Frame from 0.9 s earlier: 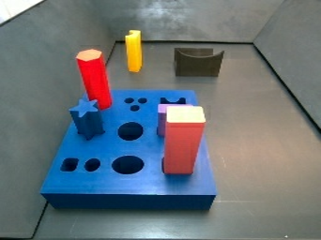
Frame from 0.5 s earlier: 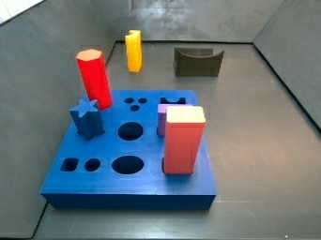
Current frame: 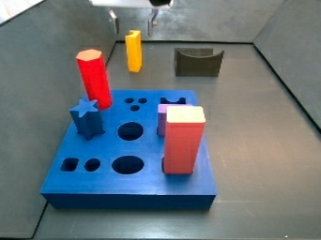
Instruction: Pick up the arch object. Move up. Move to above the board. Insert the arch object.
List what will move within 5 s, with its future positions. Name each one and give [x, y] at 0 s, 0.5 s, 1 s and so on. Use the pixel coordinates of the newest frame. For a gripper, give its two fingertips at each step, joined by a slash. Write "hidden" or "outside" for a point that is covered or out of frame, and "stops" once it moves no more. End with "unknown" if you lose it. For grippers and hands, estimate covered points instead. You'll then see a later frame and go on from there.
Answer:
yellow arch peg: [134, 51] [134, 51] [132, 51] [131, 49] [133, 38] [134, 28] hidden hidden hidden hidden hidden
gripper: [150, 36]/[121, 34] [149, 54]/[121, 51] [143, 54]/[130, 53] [141, 54]/[128, 53] [144, 53]/[131, 52] [142, 35]/[129, 35] [152, 11]/[138, 12] outside outside outside outside

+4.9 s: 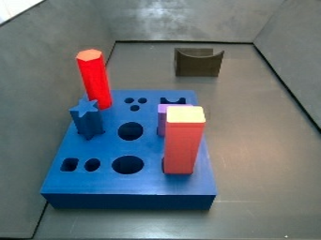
yellow arch peg: hidden hidden hidden hidden [160, 5] [169, 25] [168, 50] [163, 69] [167, 78] [172, 79] [174, 79]
gripper: outside outside outside outside outside [186, 37]/[168, 28] [178, 61]/[168, 52] [167, 82]/[164, 72] [169, 92]/[167, 81] [179, 92]/[176, 82] [175, 92]/[174, 81]

